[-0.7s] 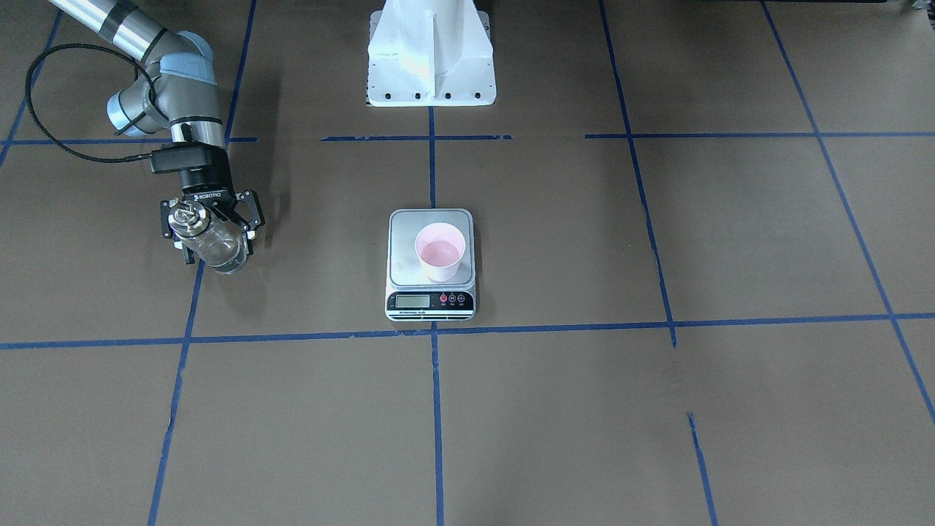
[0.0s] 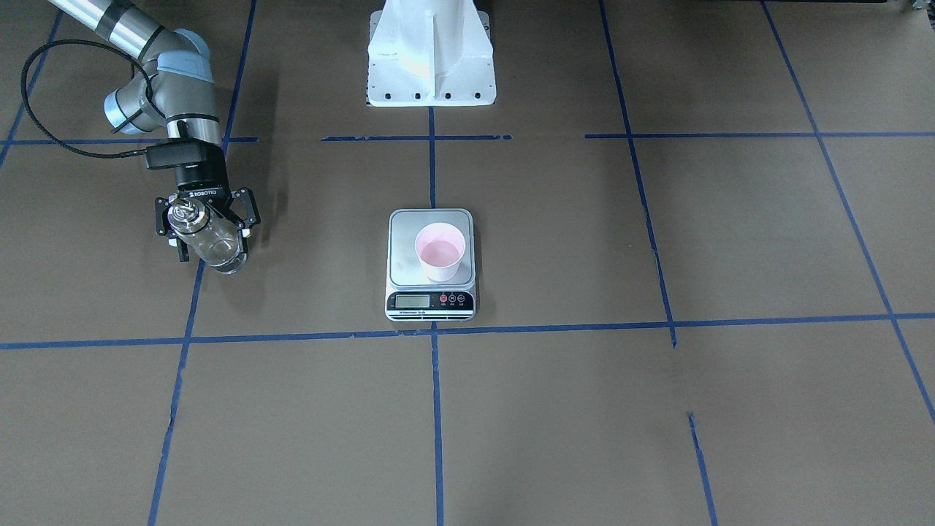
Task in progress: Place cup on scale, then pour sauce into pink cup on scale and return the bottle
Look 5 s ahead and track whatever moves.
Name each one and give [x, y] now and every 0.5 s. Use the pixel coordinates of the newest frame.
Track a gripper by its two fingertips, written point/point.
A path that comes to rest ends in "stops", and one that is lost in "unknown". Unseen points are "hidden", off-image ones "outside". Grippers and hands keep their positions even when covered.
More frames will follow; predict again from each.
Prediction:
robot's right gripper: [242, 256]/[187, 264] [244, 241]/[190, 251] [240, 224]/[187, 235] [204, 204]/[152, 216] [147, 201]/[94, 216] [47, 234]/outside outside outside outside stops

